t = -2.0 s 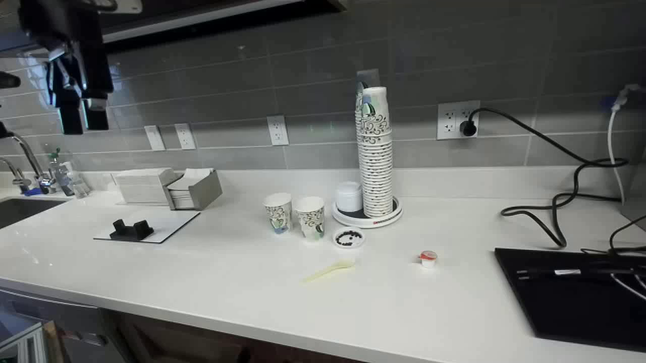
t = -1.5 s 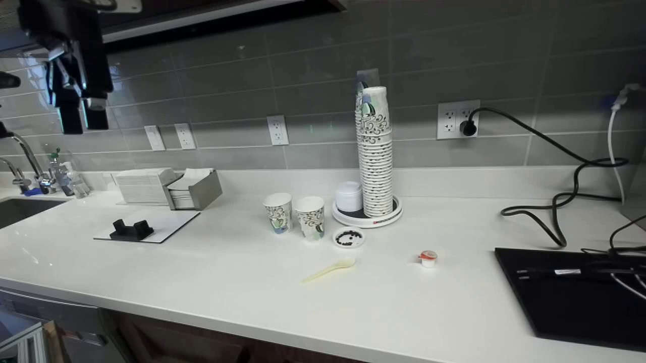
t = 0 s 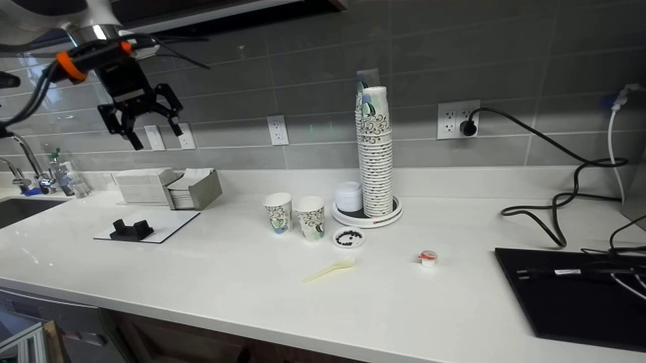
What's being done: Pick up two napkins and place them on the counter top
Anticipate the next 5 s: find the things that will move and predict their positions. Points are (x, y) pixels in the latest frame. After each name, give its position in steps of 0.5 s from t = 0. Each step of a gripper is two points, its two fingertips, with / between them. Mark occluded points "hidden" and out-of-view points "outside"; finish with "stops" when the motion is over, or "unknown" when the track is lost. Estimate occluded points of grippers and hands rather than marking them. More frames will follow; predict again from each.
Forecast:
gripper: (180, 135)/(144, 148) (204, 149)/(172, 161) (186, 153)/(155, 161) (171, 146)/(140, 153) (171, 146)/(141, 153) (179, 152)/(151, 158) (189, 164)/(166, 170) (193, 168)/(174, 176) (198, 176)/(182, 184) (199, 178)/(185, 185) (198, 180)/(187, 185)

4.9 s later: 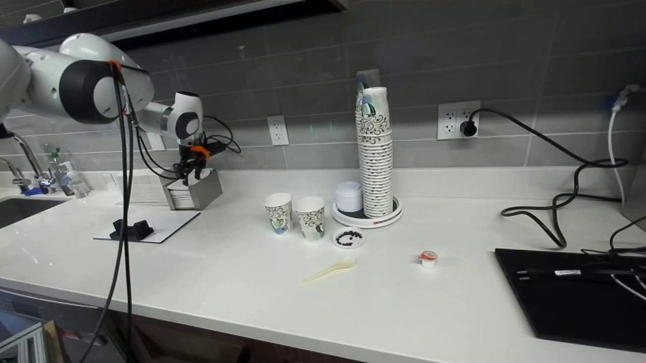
white paper napkin: (191, 178) (191, 178) (191, 178) (191, 178) (188, 176) (185, 165) (187, 168) (189, 172) (205, 193) (209, 195) (216, 205)
white paper napkin: (191, 179) (191, 179) (191, 179) (191, 179) (188, 178) (187, 168) (188, 171) (190, 175) (206, 196) (210, 198) (217, 208)
gripper: (198, 179)/(187, 185) (198, 180)/(188, 185) (196, 182)/(191, 184) (194, 183)/(193, 183) (191, 178)/(191, 178) (190, 163)/(189, 163) (187, 161)/(186, 161) (189, 165)/(188, 165) (203, 179)/(203, 179) (205, 180)/(205, 180) (218, 191)/(218, 191)

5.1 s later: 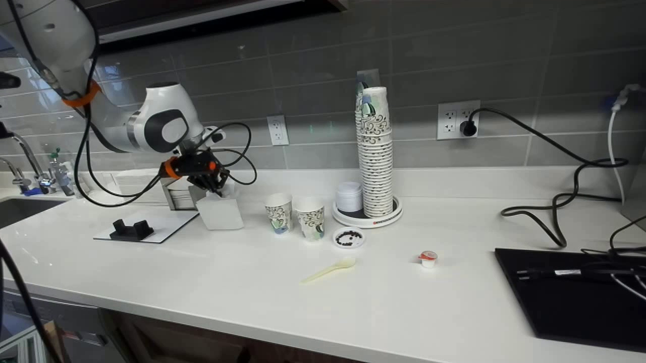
white paper napkin: (218, 209) (222, 220) (239, 238) (253, 254) (256, 263) (253, 264) (252, 264) (252, 264) (253, 264) stops
white paper napkin: (220, 212) (222, 224) (239, 241) (256, 257) (262, 265) (261, 265) (261, 265) (261, 265) (262, 265) stops
gripper: (220, 197)/(219, 197) (223, 220)/(223, 220) (235, 240)/(235, 240) (255, 253)/(254, 253) (260, 260)/(251, 256) (251, 254)/(231, 245) (234, 243)/(214, 233) (239, 243)/(216, 237) (239, 253)/(213, 252) (241, 259)/(214, 261) (239, 261)/(226, 263)

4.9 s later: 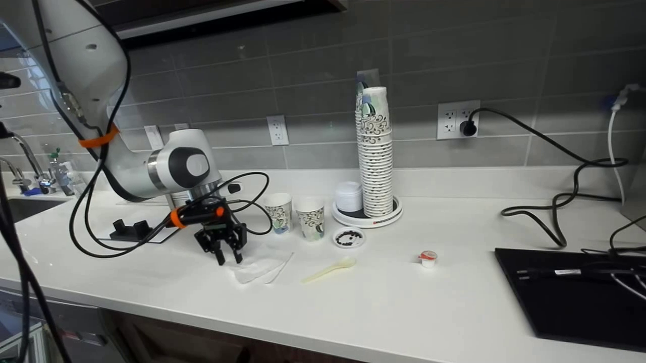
white paper napkin: (256, 266) (260, 266) (261, 266) (255, 261) (245, 255) (236, 246) (228, 236) (221, 233) (218, 234) (215, 234) (212, 237)
white paper napkin: (265, 266) (269, 267) (270, 268) (263, 264) (254, 256) (249, 252) (245, 249) (241, 246) stops
gripper: (241, 261)/(224, 263) (238, 261)/(228, 263) (233, 263)/(233, 263) (227, 251)/(227, 251) (217, 242)/(217, 242) (216, 222)/(216, 222) (213, 212)/(213, 212) (204, 211)/(203, 211) (199, 215)/(199, 215) (198, 216)/(197, 216) (194, 225)/(194, 225)

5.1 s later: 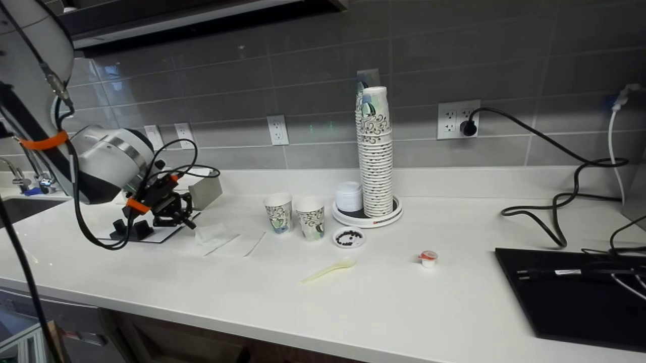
white paper napkin: (212, 237) (211, 235) (197, 241) (197, 247) (196, 247) (203, 245) (209, 245) (210, 244) (203, 246) (198, 247) (193, 248)
gripper: (194, 226)/(193, 227) (196, 230)/(189, 236) (190, 215)/(170, 232) (192, 211)/(167, 231) (194, 216)/(168, 234) (206, 218)/(178, 233) (213, 227)/(184, 240) (212, 228)/(183, 241) (205, 245)/(175, 257) (201, 243)/(171, 254) (194, 242)/(163, 249)

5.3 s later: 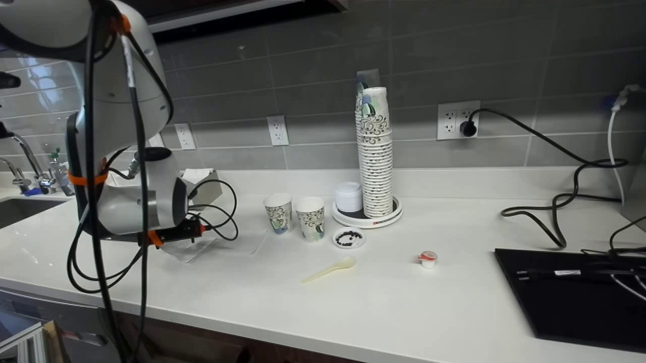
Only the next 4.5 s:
white paper napkin: (190, 248) (186, 247) (186, 247) (186, 247) (192, 246) (209, 244) (217, 243) stops
gripper: (192, 241)/(160, 246) (191, 244)/(159, 247) (193, 245)/(161, 245) (193, 248)/(162, 246) (200, 253)/(170, 247) (220, 249)/(192, 245) (225, 241)/(198, 240) (213, 233)/(187, 235) (204, 229)/(174, 238) (226, 203)/(200, 209)

